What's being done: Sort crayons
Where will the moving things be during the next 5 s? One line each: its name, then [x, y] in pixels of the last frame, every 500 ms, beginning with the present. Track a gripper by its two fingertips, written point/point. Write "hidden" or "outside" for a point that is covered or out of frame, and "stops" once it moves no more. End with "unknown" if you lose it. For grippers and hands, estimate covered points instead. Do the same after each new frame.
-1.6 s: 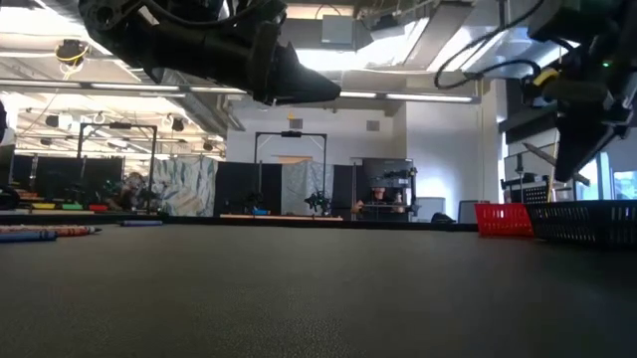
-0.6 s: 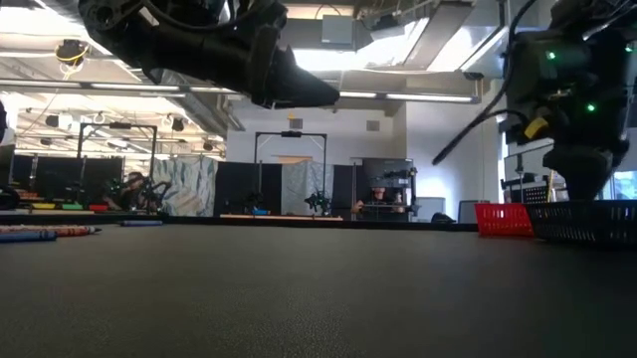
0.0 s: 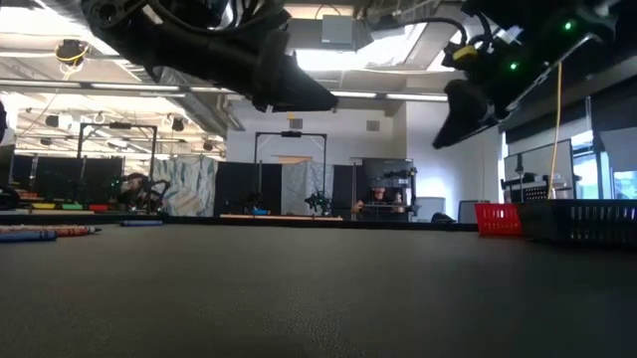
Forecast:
blue crayon: [140, 223] [140, 223] [140, 223] [140, 223] [140, 223] [140, 223] [143, 221] [147, 219] [180, 193] [275, 130] [322, 78]
left gripper: [336, 100]/[331, 107] [284, 140]/[279, 143] [232, 174]/[226, 174] [183, 191]/[174, 188] [156, 210]/[148, 209] [147, 222]/[142, 220] [147, 223]/[143, 221] [149, 222]/[146, 220] [181, 195]/[179, 194] [275, 130]/[272, 132] [325, 75]/[323, 79]
right gripper: [437, 147]/[433, 144] [428, 152]/[424, 148] [420, 160]/[416, 155] [420, 179]/[416, 175] [419, 183]/[416, 178] [418, 182]/[415, 178] [417, 181]/[414, 177] [417, 180]/[414, 175] [414, 174]/[410, 168] [401, 151]/[395, 140] [366, 101]/[362, 85]

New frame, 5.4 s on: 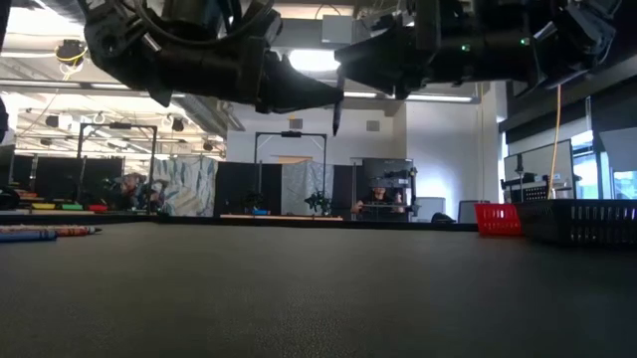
blue crayon: [338, 101] [340, 92] [348, 112] [435, 112] hidden hidden hidden hidden hidden hidden hidden
left gripper: [342, 94]/[340, 98] [343, 89]/[341, 93] [340, 103]/[336, 109] [337, 115]/[333, 121] [339, 108]/[335, 113] [339, 107]/[335, 113] [339, 105]/[335, 111] [337, 113]/[333, 118] [285, 160]/[281, 163] [167, 149]/[164, 150] [102, 204]/[88, 202]
right gripper: [340, 73]/[334, 54] [337, 71]/[334, 63] [340, 93]/[337, 87] [447, 86]/[443, 80] [577, 78]/[573, 72] outside outside [514, 136]/[508, 128] [446, 156]/[441, 151] [384, 143]/[379, 138] [390, 155]/[386, 150]

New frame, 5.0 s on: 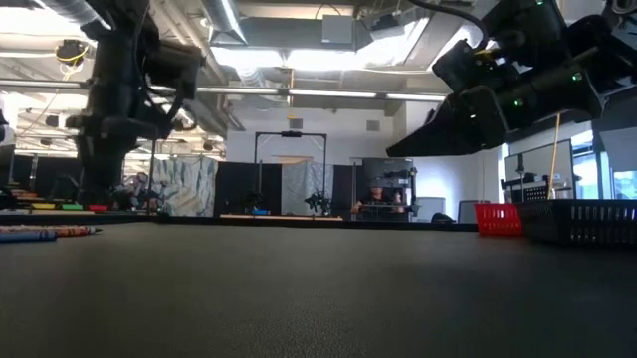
red crayon: [40, 229] [40, 229] [40, 229] [46, 219] [98, 201] [186, 184] [279, 182] [330, 170] [350, 156] [369, 142] [388, 140]
left gripper: [102, 204]/[88, 202] [77, 226]/[66, 223] [73, 230]/[68, 228] [78, 223]/[74, 221] [129, 200]/[125, 199] [212, 170]/[209, 171] [294, 156]/[291, 159] [338, 143]/[336, 147] [361, 128]/[358, 133] [383, 112]/[380, 118] [384, 116]/[381, 123]
right gripper: [390, 155]/[386, 150] [390, 155]/[386, 150] [390, 156]/[386, 150] [391, 158]/[387, 152] [391, 158]/[387, 153] [390, 157]/[386, 152] [390, 154]/[385, 148] [384, 147]/[379, 139] [375, 148]/[371, 140] [367, 148]/[363, 140] [381, 149]/[376, 142]

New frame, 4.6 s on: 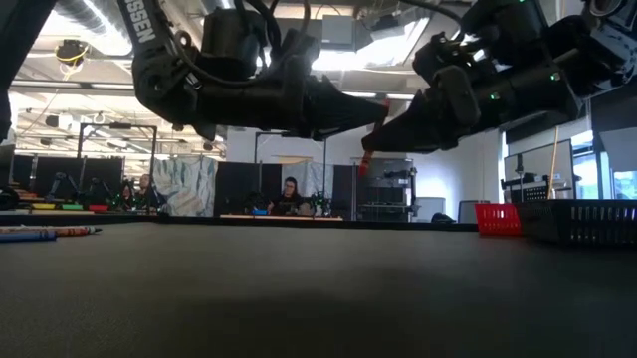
red crayon: [373, 139] [391, 141] [409, 142] [452, 134] [530, 113] [574, 103] [559, 98] [534, 113] [521, 131] [513, 150] [507, 167]
left gripper: [387, 109]/[384, 115] [383, 117]/[380, 125] [380, 125]/[376, 134] [377, 130]/[373, 141] [376, 133]/[372, 144] [376, 136]/[372, 146] stops
right gripper: [365, 148]/[361, 140] [384, 150]/[380, 143] [404, 151]/[399, 145] [447, 144]/[442, 138] [526, 125]/[520, 120] [569, 112]/[563, 107] [554, 107]/[548, 101] [532, 122]/[526, 118] [517, 139]/[512, 135] [510, 156]/[505, 152] [506, 174]/[501, 171]

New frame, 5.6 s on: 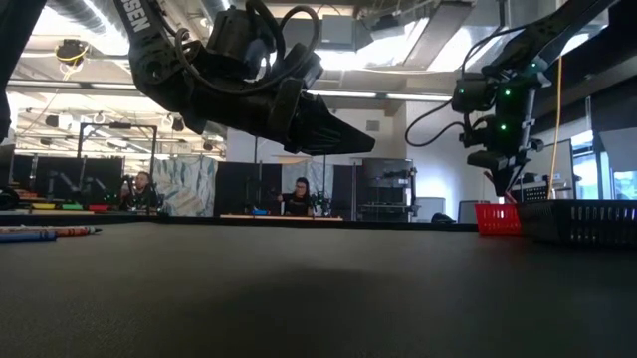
gray crayon: [16, 233] [16, 233] [16, 233] [16, 233] [16, 233] [16, 233] [16, 233] [21, 217] [112, 185] [223, 146] [305, 100]
left gripper: [375, 140]/[371, 150] [359, 142]/[355, 151] [320, 148]/[314, 154] [136, 172]/[130, 169] [33, 214]/[26, 209] [28, 233]/[20, 230] [27, 233]/[22, 231] [35, 220]/[32, 218] [125, 183]/[122, 183] [234, 137]/[230, 140] [314, 89]/[311, 95]
right gripper: [501, 196]/[497, 194] [482, 184]/[475, 181] [427, 150]/[422, 146] [406, 133]/[403, 124] [396, 126]/[393, 118] [398, 132]/[395, 125] [398, 133]/[395, 126] [398, 133]/[395, 126] [396, 140]/[393, 132] [389, 143]/[385, 133] [355, 134]/[351, 121]

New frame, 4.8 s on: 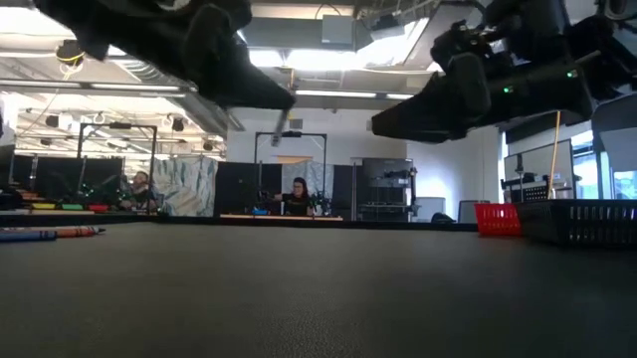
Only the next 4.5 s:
gray crayon: [285, 108] [336, 88] [330, 74] [332, 80] [374, 86] [416, 93] [464, 105] [547, 154] [571, 185] hidden
left gripper: [295, 99]/[291, 105] [343, 75]/[340, 81] [335, 61]/[333, 67] [339, 69]/[337, 75] [329, 81]/[326, 89] [320, 94]/[315, 103] [313, 105]/[308, 114] [309, 116]/[304, 126] stops
right gripper: [375, 133]/[371, 119] [325, 135]/[320, 123] [326, 144]/[322, 133] [307, 106]/[303, 93] [356, 112]/[352, 103] [406, 118]/[401, 112] [461, 131]/[456, 127] [542, 167]/[538, 164] [577, 205]/[571, 202] [579, 201]/[570, 197]

